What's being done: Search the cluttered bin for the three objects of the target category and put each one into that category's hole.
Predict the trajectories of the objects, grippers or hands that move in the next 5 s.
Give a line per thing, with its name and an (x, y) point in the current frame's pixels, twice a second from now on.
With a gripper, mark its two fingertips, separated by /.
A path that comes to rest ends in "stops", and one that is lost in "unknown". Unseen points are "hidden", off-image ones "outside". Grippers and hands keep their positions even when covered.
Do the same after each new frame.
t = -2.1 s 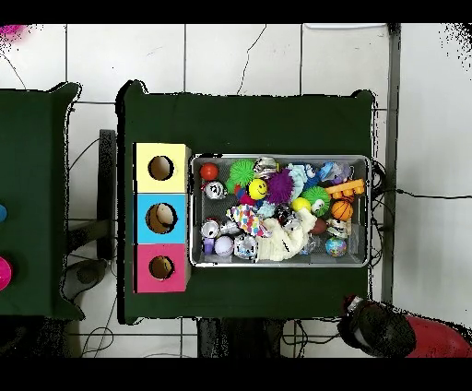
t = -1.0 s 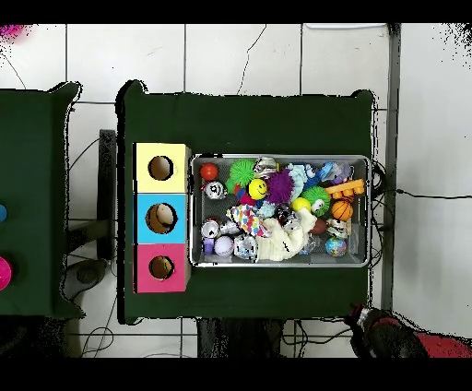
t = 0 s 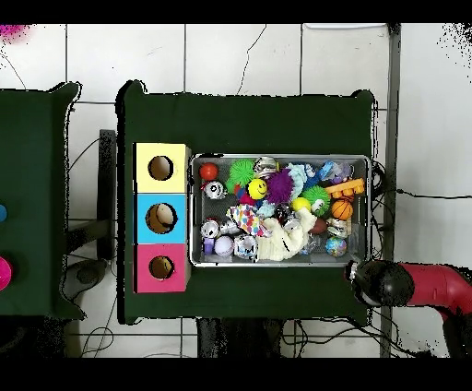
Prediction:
gripper: (352, 268)/(366, 273) (356, 268)/(370, 273) (357, 268)/(372, 272) (353, 247)/(368, 251) (361, 229)/(377, 234) (345, 201)/(361, 205) (317, 185)/(332, 187) (313, 191)/(327, 193) (327, 202)/(341, 205) (337, 200)/(350, 204) (336, 200)/(350, 205)

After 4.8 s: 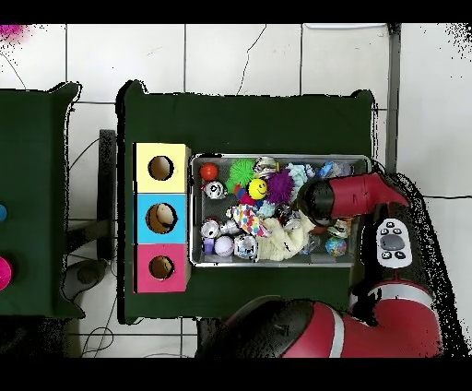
gripper: (336, 200)/(349, 205) (336, 200)/(349, 204) (337, 197)/(350, 202) (339, 189)/(352, 194) (343, 188)/(356, 193) (343, 187)/(356, 191) (350, 188)/(351, 189) (350, 188)/(351, 189) (345, 190)/(347, 190) (335, 195)/(336, 196) (334, 194)/(335, 195)

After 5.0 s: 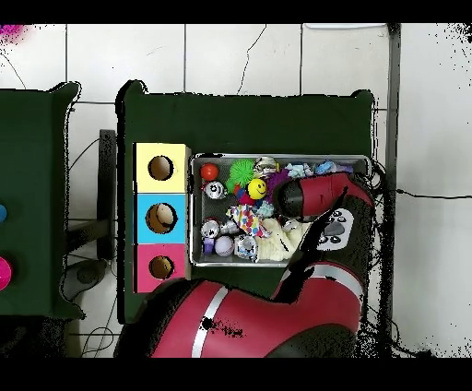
gripper: (334, 194)/(335, 195) (335, 199)/(336, 199) (341, 206)/(342, 206) (348, 203)/(350, 203) (352, 195)/(353, 196) (344, 189)/(346, 190) (329, 187)/(330, 187) (321, 187)/(322, 188) (303, 187)/(304, 187) (298, 189)/(299, 190) (295, 190)/(296, 191)

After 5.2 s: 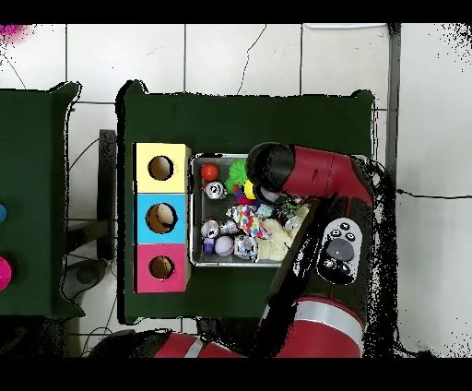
green spiky ball: (299, 199) hidden hidden hidden hidden hidden (310, 201) stops
gripper: (295, 190)/(297, 191) (296, 191)/(297, 192) (295, 191)/(297, 193) (290, 189)/(302, 198) (294, 194)/(306, 203) (323, 211)/(334, 221) (338, 233)/(350, 244) (324, 222)/(335, 232) (314, 214)/(325, 222) (307, 211)/(319, 219) (291, 207)/(303, 215)

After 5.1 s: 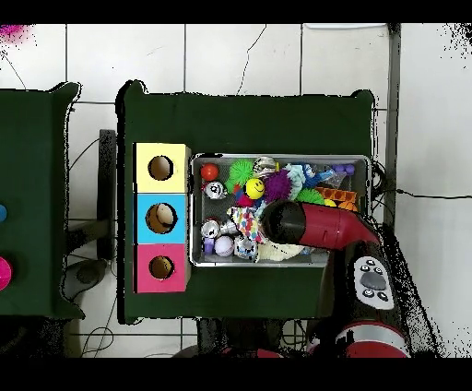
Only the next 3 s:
gripper: (288, 207)/(300, 215) (289, 207)/(291, 209) (297, 206)/(299, 208) (323, 214)/(325, 216) (311, 215)/(313, 217) (300, 193)/(302, 195) (283, 177)/(285, 179)

